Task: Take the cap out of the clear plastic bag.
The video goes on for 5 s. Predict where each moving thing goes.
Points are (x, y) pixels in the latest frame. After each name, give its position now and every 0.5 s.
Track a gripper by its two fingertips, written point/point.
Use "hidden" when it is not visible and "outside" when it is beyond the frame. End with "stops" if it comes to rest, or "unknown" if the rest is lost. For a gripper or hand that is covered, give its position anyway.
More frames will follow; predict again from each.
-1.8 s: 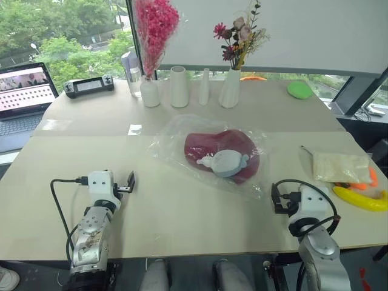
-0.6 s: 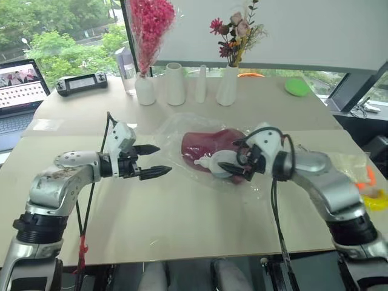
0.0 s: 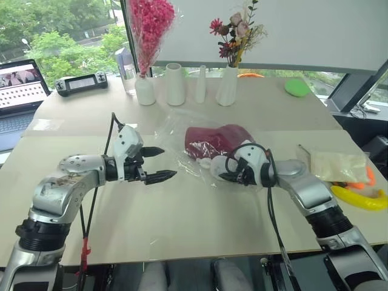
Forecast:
gray-blue plush toy: (224, 167) (223, 157) (323, 164) (347, 181) (353, 201) (333, 208) (323, 206) (324, 206) (324, 206) (322, 206) (319, 207)
clear plastic bag: (212, 150) (212, 150) (215, 151) (215, 151) (215, 151) (215, 151) (217, 150) (218, 150) (219, 147) (219, 144) (218, 143)
left gripper: (178, 172)/(165, 151) (186, 161)/(173, 142) (194, 165)/(181, 146) (198, 160)/(186, 140) (201, 151)/(189, 133) (195, 148)/(183, 130) (189, 146)/(176, 129) (189, 145)/(174, 127) (188, 145)/(174, 127) (187, 144)/(172, 126) (184, 143)/(168, 125)
right gripper: (218, 175)/(228, 158) (219, 162)/(231, 149) (317, 165)/(325, 153) (340, 180)/(351, 171) (343, 198)/(360, 193) (314, 170)/(341, 161) (250, 173)/(269, 155) (218, 176)/(232, 162) (211, 158)/(224, 149) (206, 150)/(214, 145) (206, 150)/(210, 146)

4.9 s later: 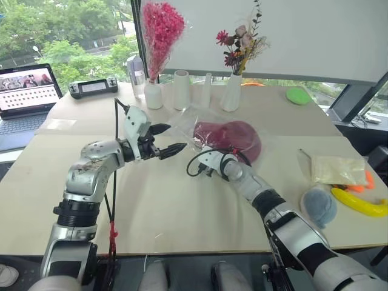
red baseball cap: (230, 142) (225, 143) (220, 144) (222, 139) (226, 137) (228, 136) stops
clear plastic bag: (219, 142) (214, 146) (210, 149) (213, 147) (221, 144) (223, 143) (228, 142) (228, 142) (227, 140) (226, 137) (228, 136)
left gripper: (187, 144)/(171, 126) (173, 137)/(156, 120) (159, 130)/(141, 114) (165, 129)/(147, 113) (176, 131)/(160, 116) (182, 133)/(167, 117) (183, 133)/(169, 117) (183, 134)/(169, 118) (180, 142)/(170, 130) (184, 153)/(178, 147) (218, 156)/(210, 153)
right gripper: (204, 149)/(207, 146) (215, 155)/(224, 147) (226, 162)/(242, 147) (249, 156)/(264, 140) (259, 151)/(267, 126) (214, 154)/(225, 130) (191, 159)/(202, 146) (201, 159)/(212, 147) (209, 153)/(212, 149) (210, 146)/(212, 144) (212, 144)/(214, 142)

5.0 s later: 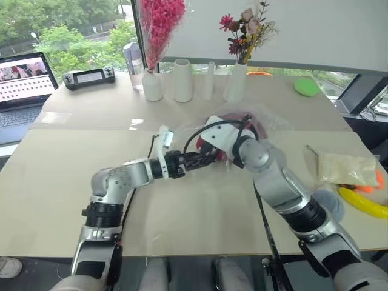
red baseball cap: (230, 135) (231, 134) (231, 132) (231, 131) (231, 131) (231, 131) (232, 131) (232, 130) (231, 128) (217, 131) (186, 136)
clear plastic bag: (228, 136) (227, 135) (227, 134) (227, 133) (227, 133) (227, 133) (227, 133) (228, 133) (228, 132) (225, 131) (221, 133)
left gripper: (218, 156)/(210, 153) (204, 165)/(194, 160) (190, 174)/(179, 168) (189, 173)/(177, 168) (206, 158)/(196, 158) (218, 149)/(210, 146) (222, 142)/(210, 136) (221, 137)/(208, 130) (215, 133)/(210, 130) (197, 133)/(196, 132) (162, 142)/(161, 140)
right gripper: (212, 144)/(214, 142) (211, 140)/(214, 137) (211, 135)/(214, 133) (211, 133)/(214, 131) (212, 133)/(215, 131) (213, 132)/(215, 129) (214, 132)/(217, 130) (215, 132)/(218, 130) (215, 132)/(217, 129) (208, 135)/(211, 132) (202, 139)/(205, 136)

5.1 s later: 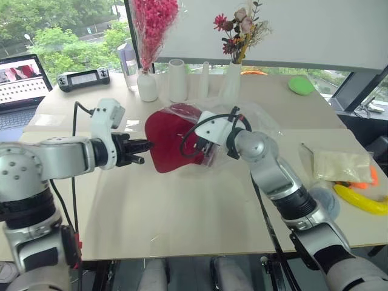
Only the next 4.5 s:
red baseball cap: (179, 137) (162, 132) (154, 58) (134, 94) (125, 113) (120, 117) (116, 119) stops
clear plastic bag: (219, 134) (218, 135) (218, 135) (220, 135) (218, 135) (213, 134) (210, 132) (207, 130) stops
left gripper: (154, 145)/(153, 142) (138, 138)/(137, 135) (119, 35)/(117, 31) (105, 87)/(103, 85) (118, 106)/(99, 97) (131, 107)/(102, 93) (140, 108)/(111, 96) (151, 110)/(123, 100) (138, 99)/(108, 93) (141, 152)/(113, 147)
right gripper: (202, 139)/(204, 137) (195, 130)/(198, 128) (199, 138)/(202, 135) (202, 138)/(204, 135) (200, 137)/(203, 135) (196, 136)/(198, 133) (191, 124)/(197, 117) (185, 94)/(198, 94) (204, 76)/(224, 81) (239, 161)/(264, 159)

